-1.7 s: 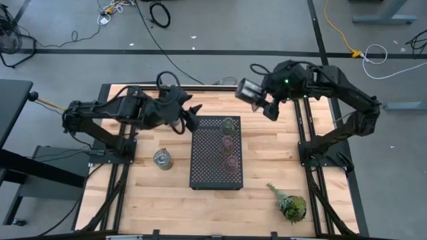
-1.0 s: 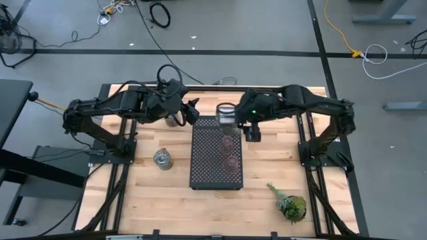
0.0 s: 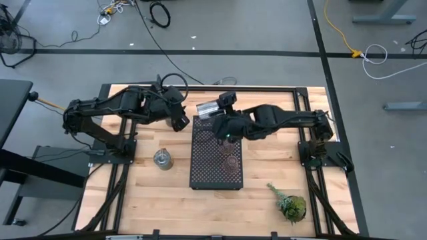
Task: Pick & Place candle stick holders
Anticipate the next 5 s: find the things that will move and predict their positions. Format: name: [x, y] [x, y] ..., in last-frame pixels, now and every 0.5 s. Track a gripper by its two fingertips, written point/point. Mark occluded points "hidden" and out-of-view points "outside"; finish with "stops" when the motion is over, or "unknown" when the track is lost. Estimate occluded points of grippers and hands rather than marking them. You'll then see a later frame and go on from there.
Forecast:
silver metal candle holder: [209, 109] [204, 116] [203, 122] [204, 135] [205, 147] [207, 154] stops
robot's left gripper: [178, 97]/[185, 106] [175, 100]/[182, 109] [175, 100]/[182, 109] [174, 97]/[182, 106] [174, 99]/[182, 107] [176, 99]/[185, 107] [177, 99]/[186, 107] [177, 99]/[186, 107] [185, 112]/[192, 120] [190, 145]/[195, 154] [194, 150]/[199, 158]
robot's right gripper: [221, 117]/[219, 102] [216, 119]/[211, 107] [219, 124]/[212, 114] [220, 137]/[211, 128] [222, 149]/[214, 140] [227, 154]/[218, 148] stops

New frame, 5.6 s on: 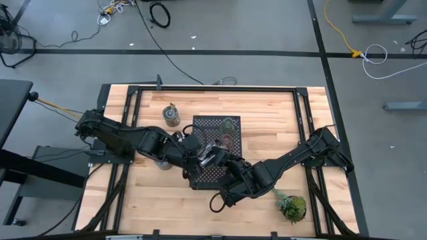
robot's left gripper: [196, 153]/[201, 161] [196, 153]/[201, 161] [196, 153]/[201, 161] [196, 153]/[201, 161] [197, 152]/[201, 161] [199, 141]/[204, 149] [195, 124]/[201, 132] [183, 117]/[189, 124] [155, 111]/[162, 115] [149, 121]/[157, 125] [150, 140]/[157, 143]
robot's right gripper: [225, 154]/[214, 149] [224, 155]/[214, 149] [223, 153]/[213, 147] [223, 151]/[212, 146] [223, 147]/[213, 141] [230, 134]/[226, 123] [242, 142]/[248, 120] [250, 137]/[258, 117] [254, 138]/[263, 121] [252, 138]/[262, 122] [250, 138]/[260, 123]

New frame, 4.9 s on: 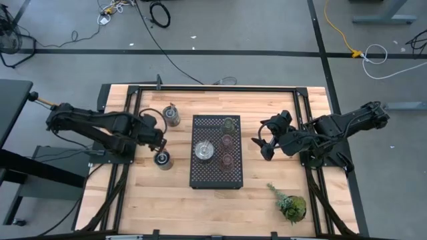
robot's left gripper: [150, 137]/[157, 141] [151, 143]/[163, 149] [152, 151]/[167, 158] [153, 156]/[168, 164] [154, 154]/[169, 163] [155, 152]/[170, 161] [154, 157]/[168, 166] [157, 154]/[171, 163] [162, 156]/[176, 165] [162, 157]/[175, 165] [157, 160]/[170, 168]
robot's right gripper: [251, 138]/[260, 123] [250, 143]/[257, 127] [251, 154]/[256, 136] stops

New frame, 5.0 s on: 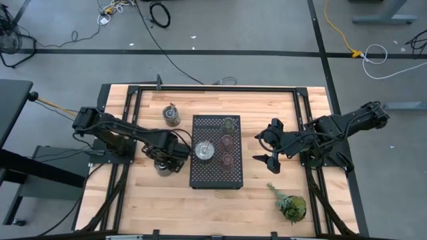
silver metal candle holder: [204, 152] [204, 152] [204, 152] [204, 152] [204, 152] [205, 154] [205, 157] [205, 160] stops
silver metal candle holder: [163, 166] [163, 151] [173, 134] [183, 126] [194, 128] [196, 133] [198, 137] [200, 139] [202, 140] stops
robot's left gripper: [157, 160]/[170, 168] [157, 145]/[171, 155] [167, 125]/[181, 133] [179, 121]/[193, 128] [189, 120]/[203, 127] [191, 129]/[205, 137] [192, 134]/[205, 142] [196, 136]/[209, 144] [197, 136]/[210, 145] stops

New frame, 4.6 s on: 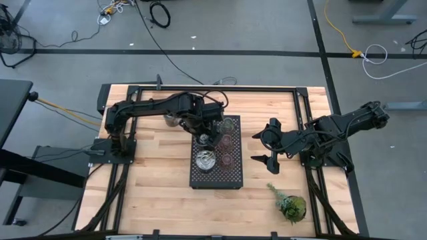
robot's left gripper: [199, 135]/[213, 144] [199, 135]/[213, 144] [203, 136]/[216, 146] [202, 134]/[215, 144] [200, 133]/[214, 143] [200, 132]/[213, 142] [199, 132]/[213, 142] [203, 132]/[216, 143] [206, 131]/[219, 142] [210, 130]/[222, 141] [209, 124]/[222, 135]

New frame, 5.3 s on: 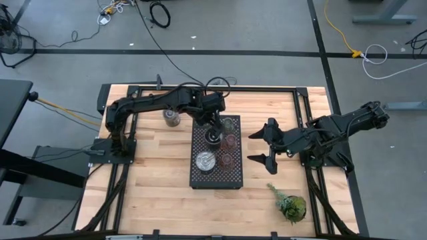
robot's left gripper: [205, 118]/[218, 130] [202, 123]/[215, 133] [200, 121]/[213, 132] [185, 103]/[198, 114] [158, 107]/[174, 115] [155, 99]/[170, 109] [155, 106]/[169, 116] [164, 111]/[177, 121] [170, 112]/[184, 120] [163, 109]/[177, 117] [165, 111]/[178, 118]

